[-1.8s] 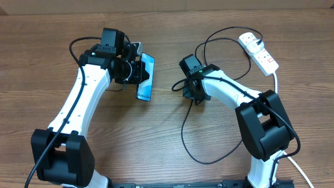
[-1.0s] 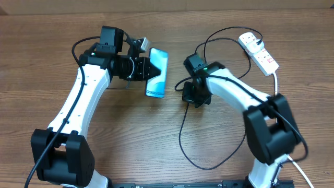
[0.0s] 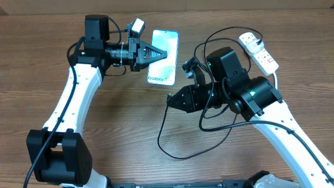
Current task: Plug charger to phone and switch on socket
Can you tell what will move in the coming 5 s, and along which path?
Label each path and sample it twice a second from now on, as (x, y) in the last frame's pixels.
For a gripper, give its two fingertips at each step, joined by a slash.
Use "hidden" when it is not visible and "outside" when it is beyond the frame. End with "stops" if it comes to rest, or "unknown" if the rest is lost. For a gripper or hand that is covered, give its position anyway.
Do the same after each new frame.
Galaxy smartphone: (163, 57) (161, 56) (159, 54) (157, 52) (149, 50) (144, 49) (144, 50) (144, 51) (143, 51) (142, 51) (120, 49)
black charger cable plug: (169, 99) (163, 95) (159, 91) (160, 86) (177, 86) (177, 90) (173, 89) (172, 90) (171, 92) (170, 94) (169, 96)
robot's left gripper: (166, 56)/(166, 56) (166, 55)/(166, 55) (161, 52)/(161, 52) (159, 51)/(159, 51) (153, 41)/(153, 41) (146, 48)/(146, 48) (146, 49)/(146, 49) (146, 50)/(146, 50) (146, 50)/(146, 50) (143, 49)/(143, 49) (118, 45)/(118, 45)
robot's right gripper: (170, 103)/(170, 103) (163, 100)/(163, 100) (159, 97)/(159, 97) (162, 90)/(162, 90) (167, 91)/(167, 91) (181, 94)/(181, 94) (170, 87)/(181, 91) (170, 87)/(181, 91) (176, 88)/(187, 92) (170, 89)/(180, 91) (168, 88)/(176, 90)

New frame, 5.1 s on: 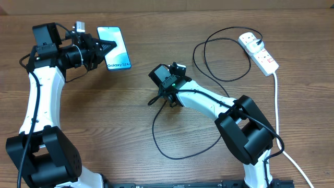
Galaxy smartphone: (114, 49) (115, 49) (115, 50) (115, 51) (119, 51) (126, 51) (131, 49) (133, 42) (135, 35) stops
black charger cable plug: (169, 97) (169, 97) (173, 96) (176, 95) (173, 96) (165, 99) (157, 99) (149, 85) (141, 70) (139, 67) (138, 67)
robot's left gripper: (115, 46)/(115, 46) (115, 46)/(115, 46) (116, 47)/(116, 47) (116, 48)/(116, 48) (116, 48)/(116, 48) (122, 45)/(122, 45) (134, 48)/(134, 48) (132, 36)/(132, 36) (137, 31)/(137, 31) stops
robot's right gripper: (169, 89)/(176, 90) (172, 90)/(180, 92) (179, 93)/(184, 95) (182, 90)/(185, 91) (182, 90)/(182, 90) (174, 83)/(174, 83) (159, 105)/(159, 105) (147, 83)/(147, 83) (142, 72)/(142, 72) stops

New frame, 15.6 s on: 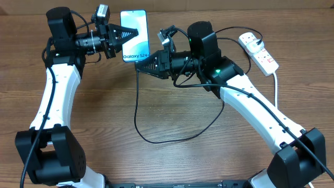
Galaxy smartphone: (135, 36) (136, 36) (137, 39) (126, 38) (145, 56) (153, 68) (155, 76) (153, 78) (151, 79) stops
black charger cable plug: (137, 65) (137, 66) (137, 69) (131, 67) (147, 82) (153, 91) (155, 97) (153, 99) (151, 100) stops
robot's left gripper: (138, 35)/(138, 35) (138, 35)/(138, 35) (141, 39)/(141, 39) (126, 34)/(126, 34) (146, 55)/(146, 55) (152, 69)/(152, 69) (157, 76)/(157, 76) (153, 78)/(155, 76) (149, 80)/(155, 76) (130, 81)/(136, 77) (100, 58)/(118, 51)
robot's right gripper: (139, 66)/(139, 66) (139, 65)/(139, 65) (144, 52)/(150, 58) (147, 57)/(159, 69) (171, 65)/(189, 77) (180, 71)/(200, 81) (181, 71)/(201, 82) (181, 71)/(201, 82) (181, 72)/(202, 82) (181, 73)/(202, 83) (187, 71)/(208, 81)

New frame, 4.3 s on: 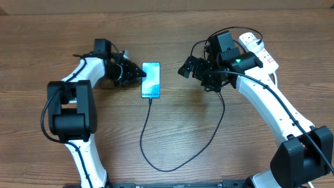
robot's left gripper: (137, 80)/(143, 76) (116, 76)/(124, 71) (83, 59)/(110, 52) (85, 68)/(111, 60) stops
robot's right gripper: (181, 73)/(202, 83) (182, 73)/(203, 82) (212, 62)/(233, 73) (257, 41)/(268, 49) (292, 23)/(294, 24) (285, 38)/(285, 38) (275, 43)/(275, 43) (272, 46)/(272, 46) (269, 51)/(269, 51) (266, 49)/(266, 49) (265, 49)/(265, 49)

